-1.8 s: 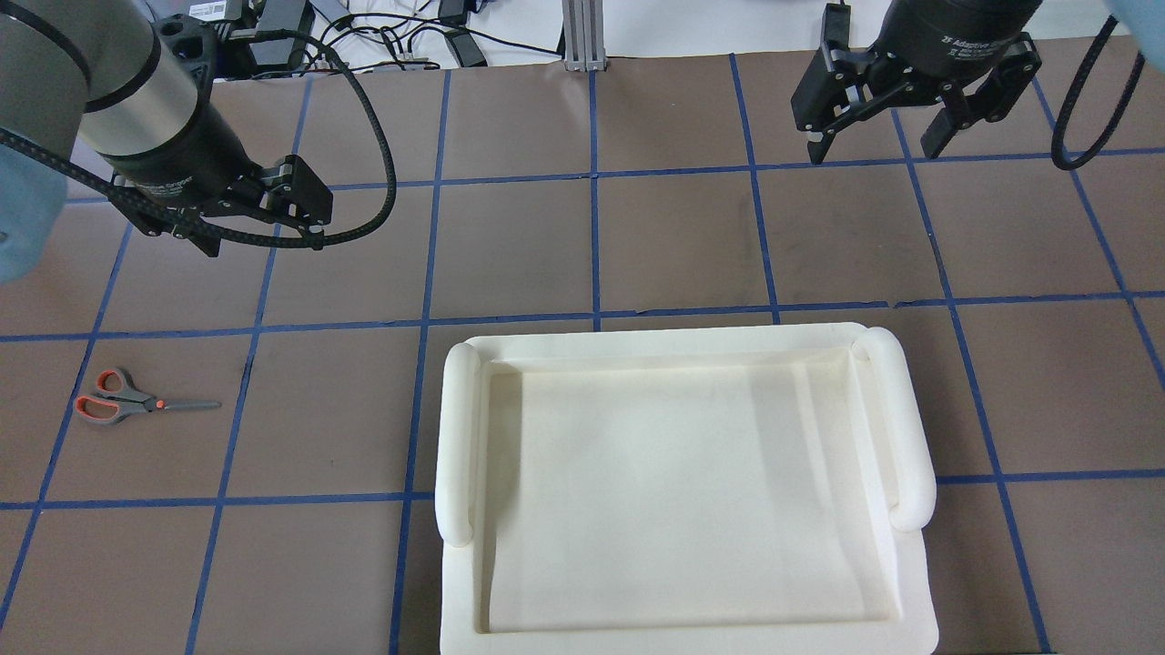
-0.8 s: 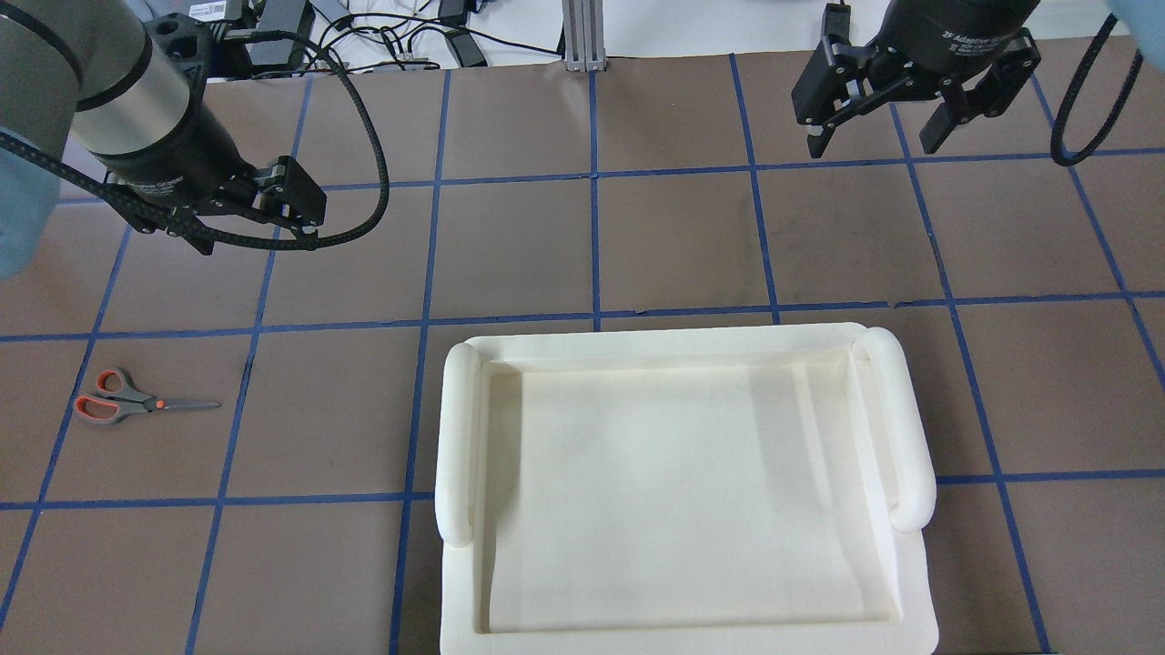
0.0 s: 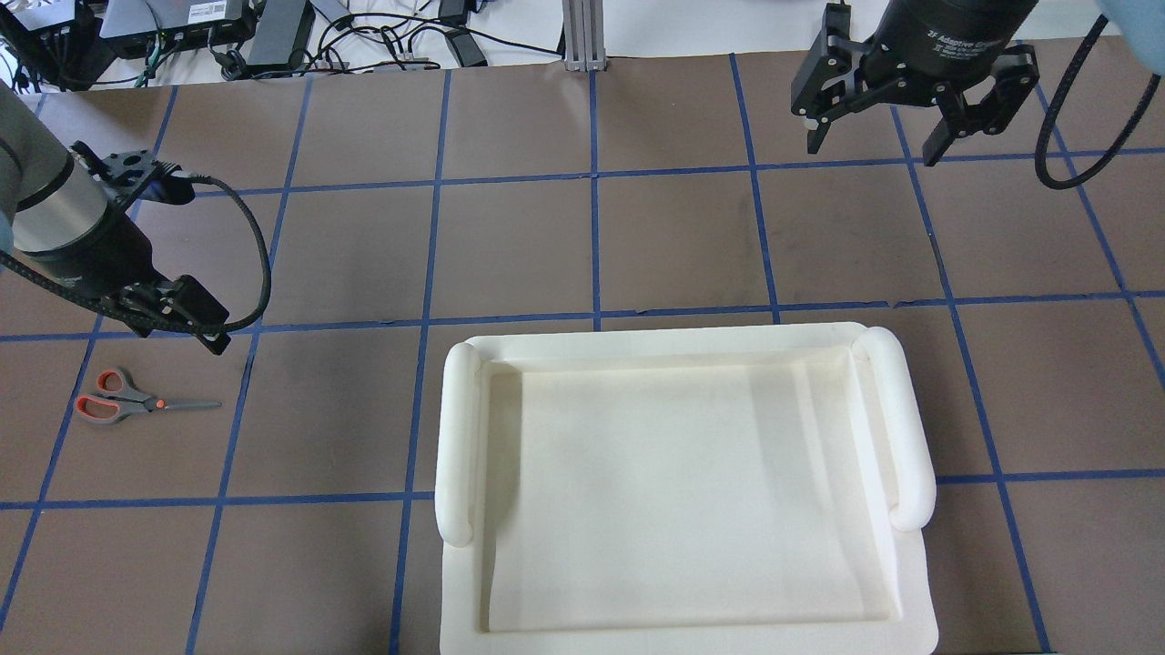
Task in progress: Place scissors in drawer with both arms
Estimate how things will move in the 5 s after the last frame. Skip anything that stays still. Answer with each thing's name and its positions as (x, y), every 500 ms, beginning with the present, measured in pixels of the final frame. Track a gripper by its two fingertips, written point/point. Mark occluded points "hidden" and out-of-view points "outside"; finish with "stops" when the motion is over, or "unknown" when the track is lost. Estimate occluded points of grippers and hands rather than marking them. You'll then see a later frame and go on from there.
robot's left gripper: (156, 334)/(224, 349) (117, 361)/(155, 395) (104, 358)/(113, 412) (112, 353)/(107, 413) (65, 366)/(76, 419) (94, 393)/(99, 444) (131, 389)/(117, 446) (136, 374)/(117, 432) (145, 374)/(125, 432) (149, 381)/(131, 429) (152, 385)/(135, 428)
robot's right gripper: (815, 145)/(921, 157) (776, 150)/(873, 188) (692, 183)/(769, 233) (655, 210)/(715, 262) (642, 235)/(696, 284) (633, 254)/(681, 302) (628, 280)/(674, 324) (633, 306)/(679, 348) (634, 317)/(680, 358) stops

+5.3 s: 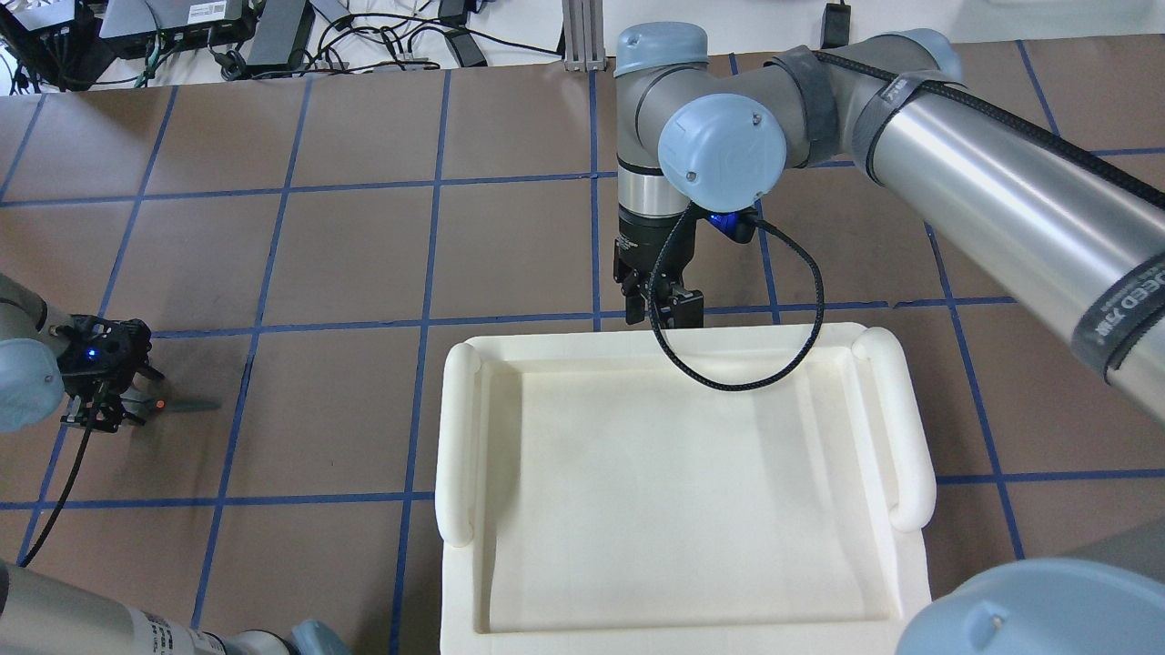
scissors with orange and grey handles: (133, 398) (133, 398) (133, 398) (133, 398) (115, 372) (102, 304) (157, 223) (202, 195) (219, 201) (257, 215) (267, 220)
wooden drawer with white handle: hidden hidden hidden hidden hidden hidden hidden hidden (650, 404) (650, 392) (650, 379)
white plastic tray: (684, 495) (684, 495) (684, 495) (684, 495) (684, 495) (684, 495) (684, 495) (684, 493) (683, 480) (681, 465) (683, 485)
robot's left gripper: (159, 381)/(142, 423) (159, 381)/(142, 423) (155, 385)/(139, 423) (148, 394)/(139, 416) (127, 371)/(119, 392) (116, 300)/(108, 322) (169, 213)/(166, 237) (215, 187)/(214, 212) (229, 194)/(228, 219) (272, 207)/(272, 232) (282, 214)/(281, 238)
robot's right gripper: (639, 325)/(674, 367) (642, 330)/(677, 372) (643, 329)/(678, 371) (644, 331)/(679, 372) (645, 333)/(679, 373) (644, 332)/(679, 372) (640, 320)/(675, 362) (642, 307)/(679, 348) (643, 292)/(682, 333) (643, 278)/(682, 319) (645, 264)/(685, 305)

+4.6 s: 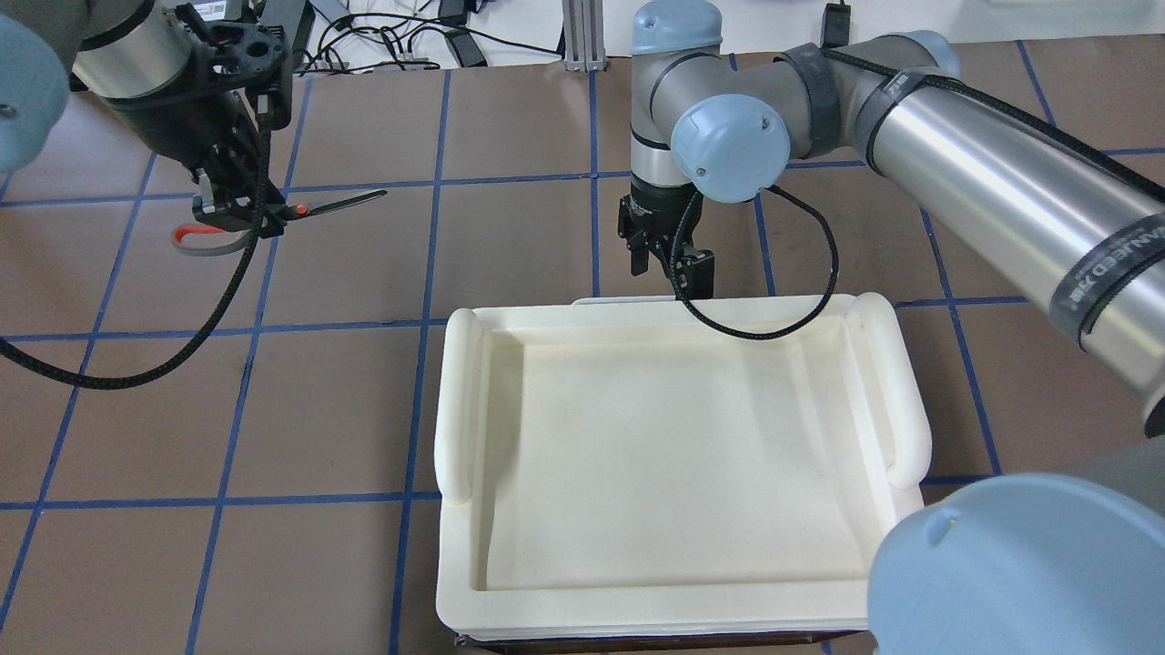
wooden drawer with white handle: (650, 389) (650, 376) (650, 368) (650, 361) (650, 354) (650, 347) (650, 339) (651, 333) (651, 326) (649, 320) (648, 317)
white plastic tray: (681, 462) (684, 491) stops
robot's right gripper: (643, 275)/(683, 316) (646, 262)/(686, 303) (651, 251)/(693, 292) (652, 246)/(694, 286) (652, 237)/(695, 277) (654, 231)/(698, 270) (653, 224)/(698, 263) (655, 221)/(701, 259) (653, 212)/(698, 250) stops

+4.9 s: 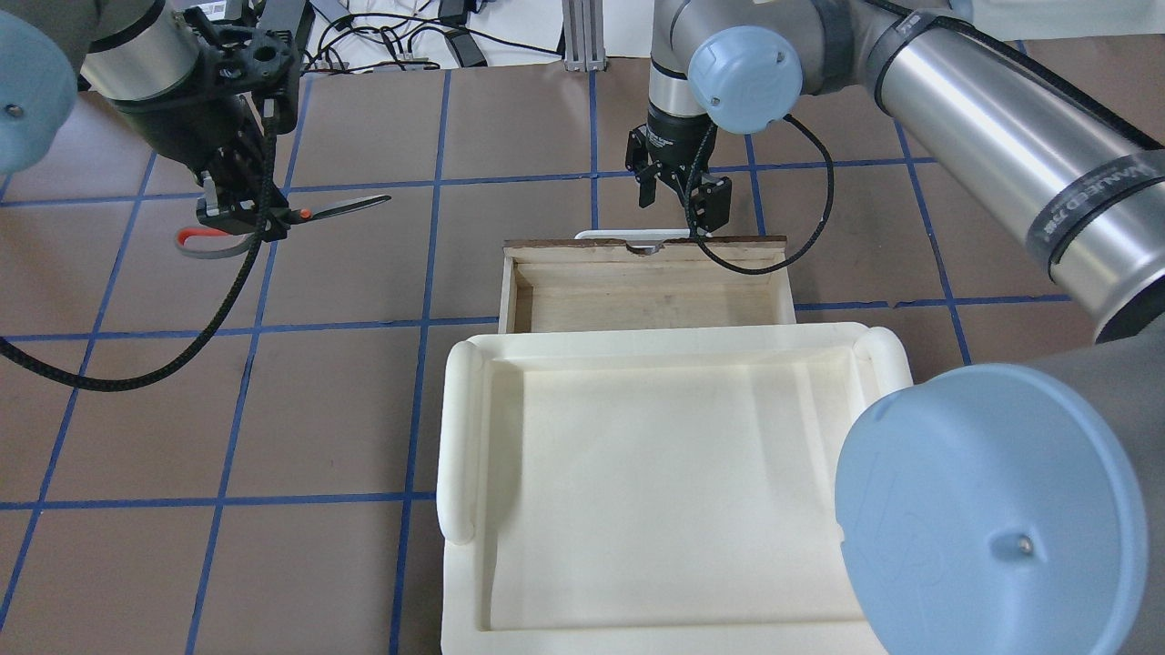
scissors with orange and grey handles: (268, 220) (270, 221) (284, 223) (369, 225) (493, 241) (582, 285) (605, 302) (619, 312) (632, 323) (636, 328) (637, 337)
robot's left gripper: (282, 215)/(281, 239) (283, 215)/(281, 239) (290, 217)/(289, 242) (376, 218)/(376, 242) (512, 230)/(512, 253) (591, 282)/(590, 305) (612, 305)/(612, 326) (630, 306)/(631, 327) (638, 323)/(639, 343) (640, 329)/(642, 349) (641, 314)/(645, 363)
robot's right gripper: (651, 206)/(696, 243) (654, 195)/(702, 233) (672, 155)/(746, 184) (725, 127)/(820, 128) (759, 120)/(859, 103) (767, 148)/(869, 131) (781, 155)/(882, 146) (787, 155)/(891, 151) (784, 155)/(888, 153) (777, 160)/(880, 159) (776, 163)/(878, 162)

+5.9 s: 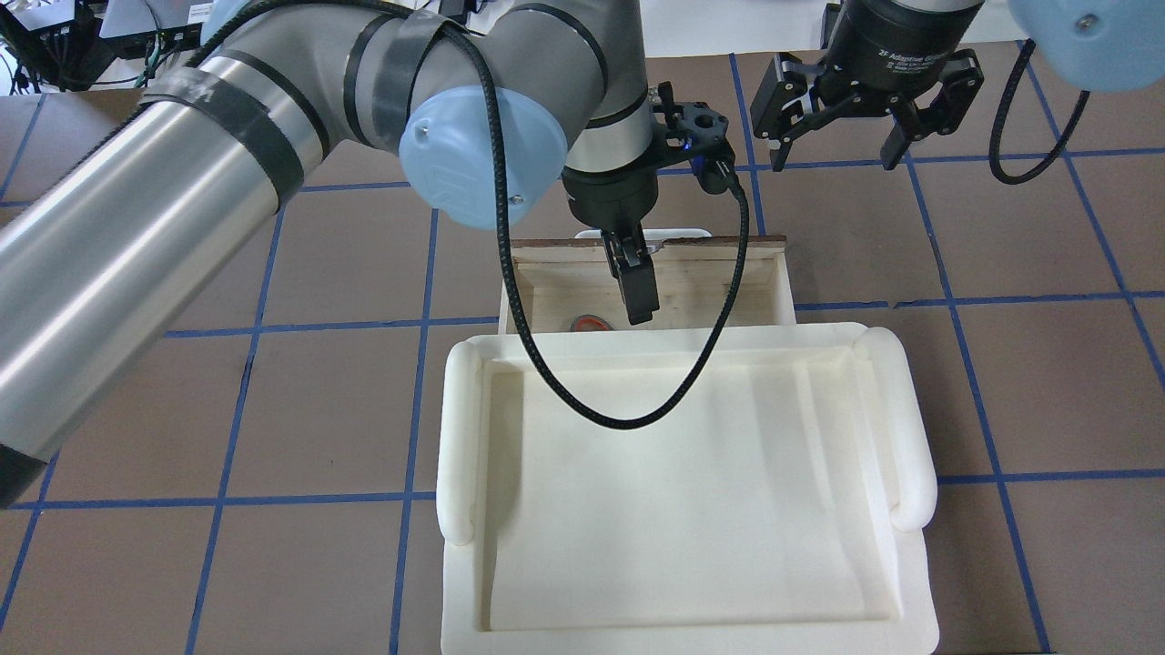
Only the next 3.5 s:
robot's left gripper: (618, 259)/(640, 321) (520, 200)/(570, 255) (395, 163)/(471, 194) (295, 166)/(387, 179) (268, 182)/(368, 185) (267, 165)/(367, 166) stops

